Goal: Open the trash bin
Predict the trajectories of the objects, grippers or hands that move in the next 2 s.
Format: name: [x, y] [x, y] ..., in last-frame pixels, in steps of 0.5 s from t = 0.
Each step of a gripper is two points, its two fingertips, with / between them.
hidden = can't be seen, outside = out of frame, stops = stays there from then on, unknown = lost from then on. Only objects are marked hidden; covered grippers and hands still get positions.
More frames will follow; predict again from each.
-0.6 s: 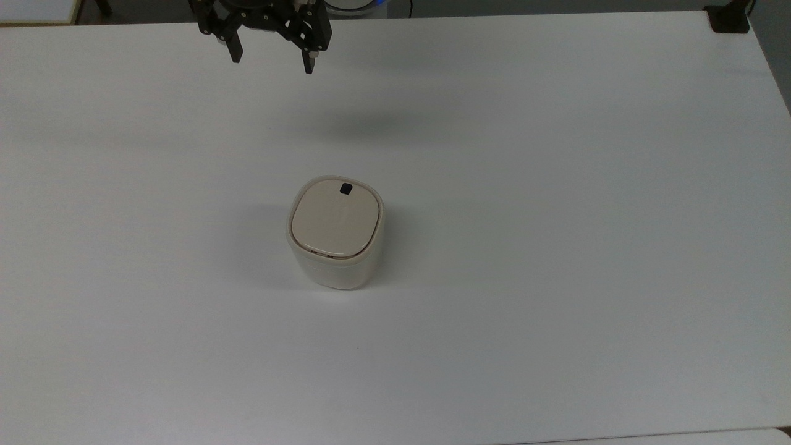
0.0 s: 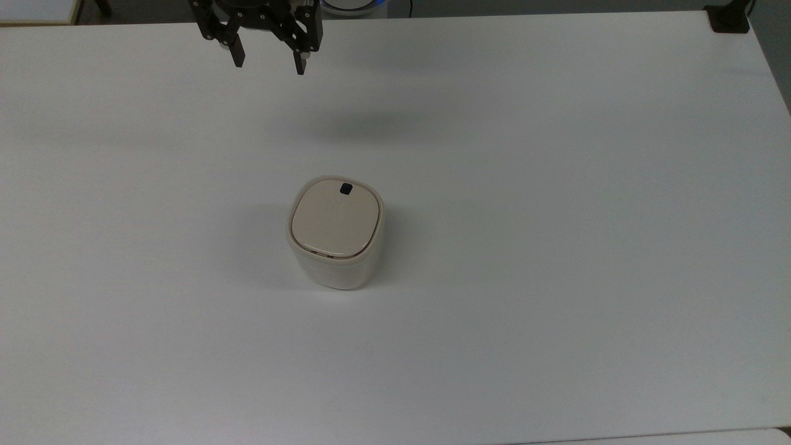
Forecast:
black robot gripper: [239, 66]/[300, 73] [267, 97]/[277, 99] [303, 166]/[308, 166] [321, 196]/[327, 196] [319, 187]/[325, 187]

